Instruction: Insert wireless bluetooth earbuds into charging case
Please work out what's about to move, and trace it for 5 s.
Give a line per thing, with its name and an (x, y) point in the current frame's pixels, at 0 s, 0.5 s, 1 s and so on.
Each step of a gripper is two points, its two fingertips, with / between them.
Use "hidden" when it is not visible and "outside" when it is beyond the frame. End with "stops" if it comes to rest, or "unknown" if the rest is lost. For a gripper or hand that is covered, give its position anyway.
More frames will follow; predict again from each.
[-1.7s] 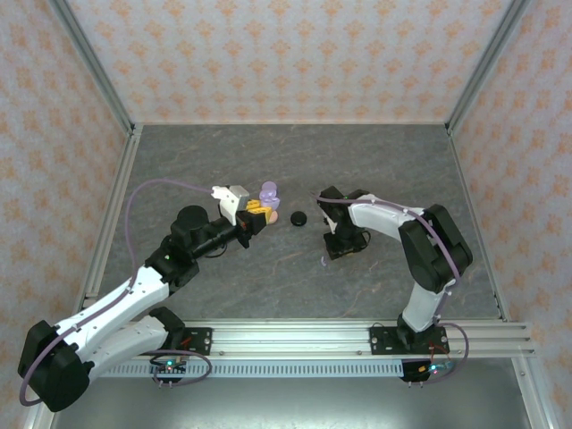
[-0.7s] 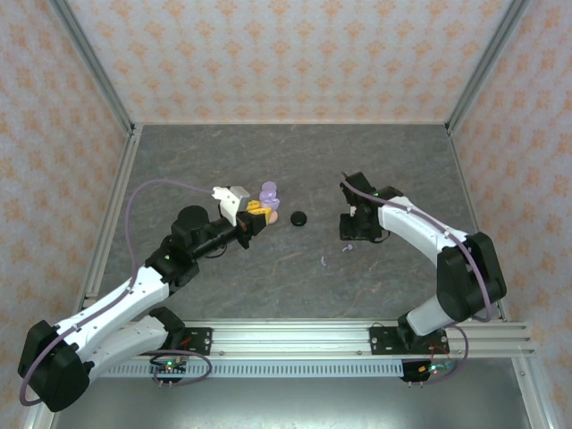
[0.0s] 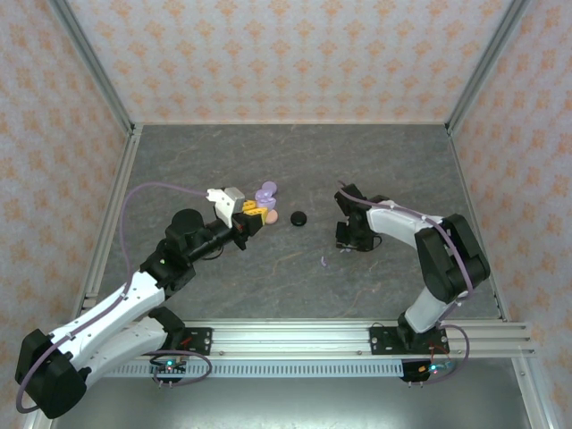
purple round charging case: (265, 199) (265, 199) (265, 199) (270, 200) (276, 202) stops
purple earbud: (346, 249) (346, 251) (345, 249) hidden hidden hidden hidden hidden hidden hidden (281, 201)
robot's left gripper: (264, 205)/(266, 208) (264, 206)/(266, 209) (264, 206)/(266, 209) (267, 204)/(269, 207) (278, 208)/(280, 211) stops
robot's right gripper: (341, 249)/(350, 249) (342, 250)/(351, 250) (344, 250)/(349, 250) (329, 206)/(334, 205) (290, 190)/(295, 187) (282, 198)/(288, 196) (282, 199)/(287, 196) (283, 199)/(288, 196) (281, 201)/(286, 198) (278, 207)/(291, 201) (318, 210)/(340, 204)

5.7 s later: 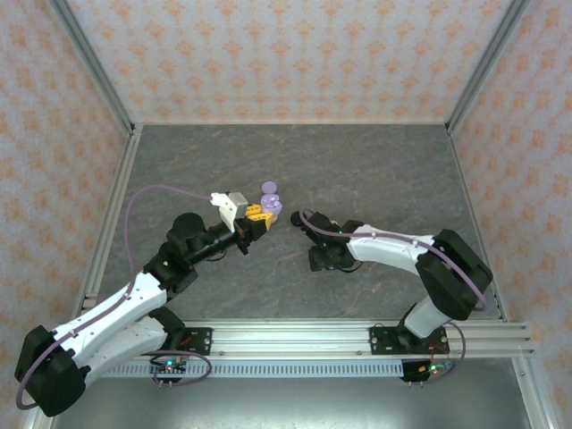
robot's right gripper: (317, 268)/(335, 262) (325, 267)/(340, 261) (342, 260)/(357, 255) (339, 253)/(357, 248) (340, 253)/(357, 248) (345, 264)/(363, 260) (347, 269)/(363, 268) (344, 266)/(359, 266) (342, 266)/(357, 265) (336, 256)/(349, 255) (342, 262)/(350, 261)

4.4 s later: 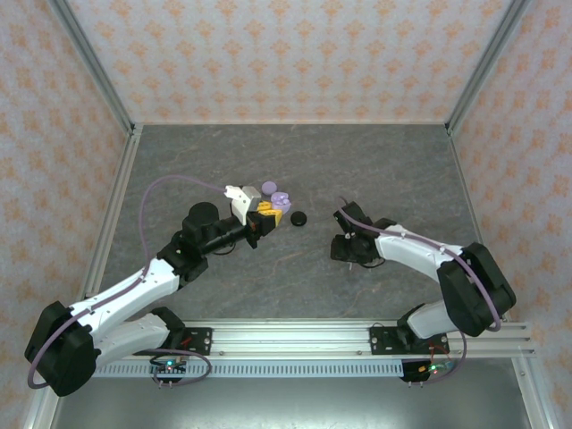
purple round charging case: (281, 203) (281, 203) (281, 203) (282, 203) (293, 204) stops
purple earbud: (285, 201) (285, 201) (285, 201) (287, 201) (297, 202) hidden hidden hidden hidden hidden (299, 201)
purple earbud: (350, 265) (350, 265) (349, 261) hidden hidden hidden hidden hidden hidden hidden (294, 203)
robot's left gripper: (279, 207)/(281, 210) (279, 207)/(281, 210) (279, 207)/(281, 210) (281, 207)/(283, 210) (292, 208)/(294, 211) stops
robot's right gripper: (335, 257)/(348, 256) (341, 262)/(350, 260) (344, 261)/(348, 260) (333, 231)/(337, 230) (300, 194)/(304, 192) (293, 196)/(296, 193) (291, 198)/(294, 195) (291, 200)/(295, 197) (292, 205)/(296, 203) (288, 206)/(298, 199) (303, 205)/(319, 196)

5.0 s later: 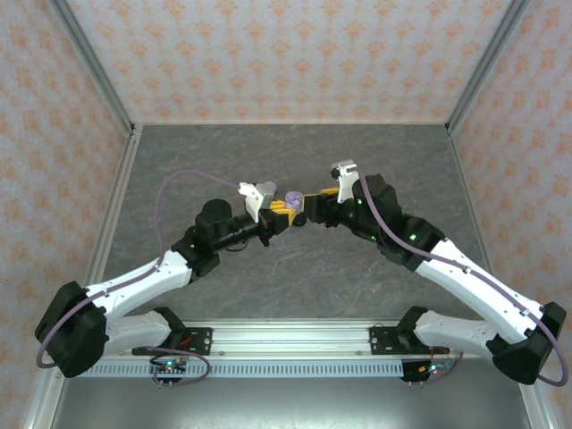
purple round charging case: (295, 203) (294, 202) (294, 202) (293, 202) (294, 201) (295, 203) (296, 204) (296, 204) (296, 206) (290, 222) (288, 239)
robot's left gripper: (294, 206)/(296, 209) (293, 206)/(296, 209) (293, 206)/(296, 209) (293, 206)/(295, 209) (293, 205)/(295, 208) (295, 209)/(297, 212) (295, 209)/(297, 212) (295, 209)/(297, 212) (296, 208)/(298, 212) (288, 219)/(290, 222) (288, 252)/(291, 253)
robot's right gripper: (303, 205)/(318, 196) (304, 212)/(318, 204) (298, 215)/(311, 206) (294, 214)/(308, 205) (304, 209)/(326, 196) (287, 212)/(300, 199) (296, 213)/(308, 196) (289, 218)/(301, 204) (294, 213)/(302, 197) (309, 202)/(333, 186) (321, 199)/(349, 188)

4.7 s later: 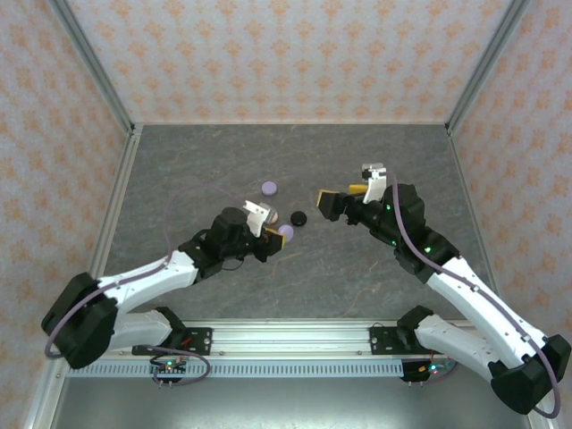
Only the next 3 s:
purple round charging case: (285, 232) (289, 243) (293, 253) stops
robot's left gripper: (284, 235)/(287, 237) (295, 255)/(297, 255) (290, 255)/(301, 257) (265, 222)/(287, 228) (176, 199)/(212, 194) (171, 197)/(205, 194) (178, 199)/(210, 200)
robot's right gripper: (319, 201)/(346, 188) (322, 199)/(351, 188) (323, 200)/(351, 189) (346, 200)/(379, 196) (390, 203)/(424, 208) (383, 205)/(415, 206) (385, 196)/(416, 197)

